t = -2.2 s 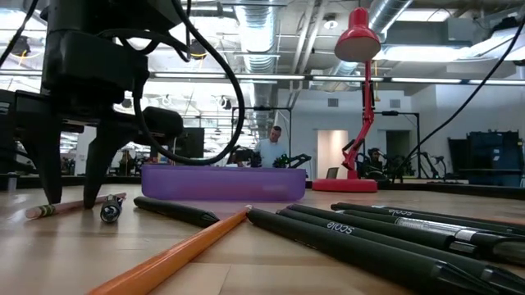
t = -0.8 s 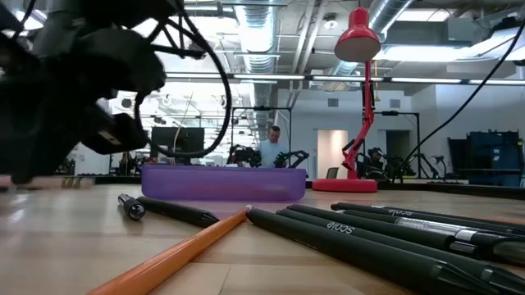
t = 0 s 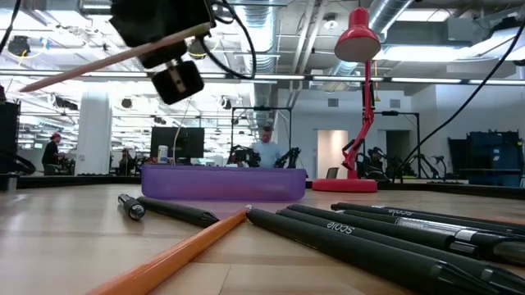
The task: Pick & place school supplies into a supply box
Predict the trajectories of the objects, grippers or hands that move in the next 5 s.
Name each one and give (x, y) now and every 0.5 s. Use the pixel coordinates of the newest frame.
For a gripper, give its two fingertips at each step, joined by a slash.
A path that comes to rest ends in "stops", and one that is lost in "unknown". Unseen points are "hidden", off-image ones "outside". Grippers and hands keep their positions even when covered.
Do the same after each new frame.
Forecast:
pink pencil: (115, 58) (187, 90) (209, 117) (221, 133) hidden hidden hidden hidden hidden hidden hidden
robot's left gripper: (164, 44)/(164, 44) (221, 77)/(221, 77) (248, 109)/(248, 109) (252, 128)/(252, 126) (252, 130)/(252, 125) (239, 81)/(238, 76) (203, 16)/(201, 10) (178, 7)/(175, 0) (167, 14)/(163, 8) (167, 15)/(163, 9) (169, 17)/(165, 11)
robot's right gripper: outside outside outside outside outside (399, 41)/(399, 48) (413, 127)/(413, 133) (431, 171)/(434, 182) (453, 222)/(457, 225) (457, 231)/(462, 231) (472, 233)/(476, 231)

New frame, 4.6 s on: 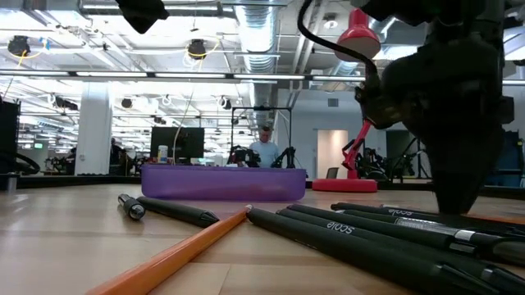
orange pencil with eraser: (466, 216) (474, 215) (453, 195) (402, 123) (340, 90) (273, 116) (115, 177) (79, 199) stops
robot's left gripper: (168, 15)/(164, 9) (169, 17)/(165, 11) (169, 17)/(165, 11) (169, 17)/(165, 11) (168, 17)/(165, 11) (170, 18)/(167, 12) (169, 19)/(166, 13) (111, 67)/(108, 62) (115, 56)/(112, 46) (80, 137)/(75, 129) (104, 157)/(97, 141)
robot's right gripper: (463, 232)/(468, 231) (471, 232)/(474, 231) (441, 214)/(441, 214) (350, 99)/(350, 99) (301, 65)/(301, 65) (254, 96)/(254, 96) (236, 134)/(236, 134) (265, 83)/(265, 83) (299, 48)/(298, 50) (329, 61)/(323, 76) (337, 61)/(330, 74)

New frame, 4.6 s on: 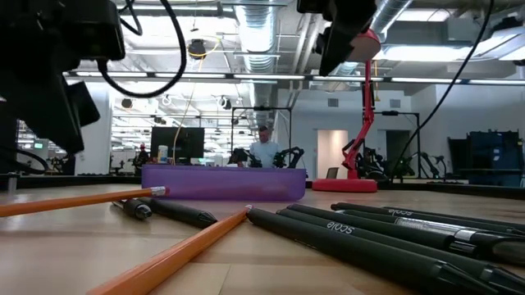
orange pencil with eraser: (79, 201) (80, 201) (81, 201) (82, 201) (87, 199) (84, 195) (112, 148) (150, 101) (214, 118) (222, 138) hidden
black pen with silver tip: (132, 207) (133, 208) (133, 208) (134, 208) (134, 209) (134, 208) (121, 207) (108, 206) stops
robot's left gripper: (81, 150)/(75, 141) (106, 154)/(98, 137) (103, 169)/(93, 157) (110, 204)/(99, 197) (96, 220)/(91, 221) (94, 214)/(94, 214) (100, 152)/(99, 152) (185, 114)/(185, 114) (249, 117)/(250, 117) (245, 142)/(245, 141) (243, 147)/(245, 146)
robot's right gripper: (331, 59)/(323, 75) (342, 63)/(335, 75) (357, 87)/(351, 95) (353, 86)/(347, 94) (351, 85)/(345, 93) (354, 84)/(348, 93) (364, 88)/(358, 96) (386, 105)/(380, 110) (393, 107)/(389, 114) (386, 108)/(384, 112) (382, 109)/(380, 113)

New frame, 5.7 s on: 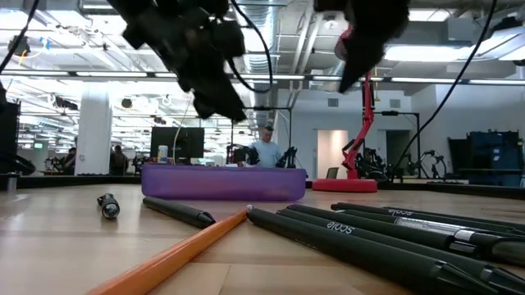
robot's left gripper: (245, 119)/(243, 111) (159, 93)/(150, 85) (131, 68)/(121, 62) (127, 61)/(118, 55) (127, 60)/(118, 54) (140, 53)/(132, 47) stops
robot's right gripper: (346, 82)/(341, 93) (274, 35)/(273, 68) (204, 119)/(231, 149) (252, 165)/(274, 177) (384, 141)/(400, 148) (442, 172)/(455, 175) (463, 197)/(481, 198) (461, 217)/(475, 216) (461, 229)/(476, 229) (447, 214)/(462, 216) (449, 216)/(465, 218)

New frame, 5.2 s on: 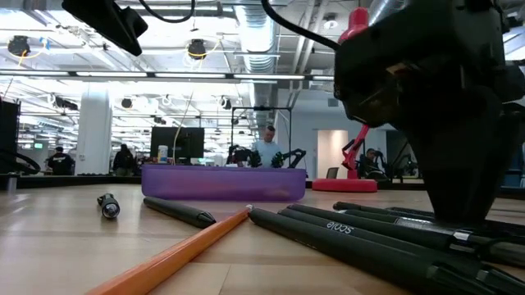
black pen with silver tip: (108, 206) (108, 206) (108, 206) (108, 206) (108, 206) (108, 206) (108, 206) (109, 206) (111, 206) (112, 205) (107, 177)
black pen: (179, 212) (179, 212) (179, 212) (179, 212) (179, 212) (179, 212) (179, 212) (179, 212) (179, 212) (179, 212) (206, 207)
black pen: (458, 220) (462, 219) (466, 219) (431, 182) (345, 127) (274, 126) (262, 137) hidden hidden hidden hidden
orange pencil: (170, 257) (170, 257) (170, 257) (170, 257) (170, 257) (170, 257) (170, 257) (170, 257) (170, 257) (170, 257) (214, 256)
robot's left gripper: (139, 53)/(131, 47) (110, 69)/(96, 60) (99, 131)/(83, 126) (97, 137)/(79, 133) (97, 137)/(81, 131) (118, 126)/(106, 118) (120, 122)/(109, 114) (119, 121)/(104, 116) (123, 186)/(101, 188) (111, 221)/(89, 224) (84, 222)/(81, 222)
robot's right gripper: (461, 233)/(477, 234) (488, 248)/(493, 247) (486, 248)/(487, 248) (427, 205)/(427, 205) (315, 114)/(315, 114) (259, 109)/(259, 109) (246, 140)/(248, 142) (246, 118)/(253, 130) (297, 49)/(300, 64) (357, 14)/(358, 30) (406, 24)/(405, 36)

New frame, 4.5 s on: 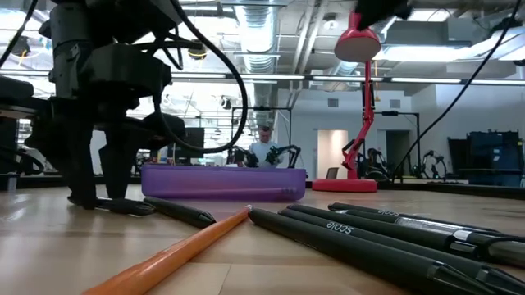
black pen with silver tip: (112, 205) (107, 177) (114, 143) (170, 108) (215, 147) hidden hidden hidden hidden hidden hidden
black pen: (179, 212) (206, 207) (228, 204) stops
purple supply box: (223, 183) (216, 180) (211, 177) stops
orange pencil: (170, 257) (214, 256) (250, 256) stops
black pen: (369, 252) (363, 254) (358, 255) stops
black pen with white logo: (402, 248) (396, 249) (391, 250) stops
robot's left gripper: (111, 221)/(89, 224) (84, 222)/(81, 222) (85, 145)/(83, 144) (161, 110)/(159, 109) (210, 152)/(209, 151) (207, 154)/(201, 150) (193, 67)/(185, 59) (159, 23)/(151, 14) (173, 23)/(166, 15) (176, 21)/(169, 13) (179, 23)/(172, 15)
robot's right gripper: (357, 14)/(358, 30) (406, 24)/(405, 36) (410, 25)/(409, 37) (411, 28)/(410, 38) (406, 23)/(406, 35) (400, 32)/(401, 43) (409, 116)/(412, 130) outside outside outside outside

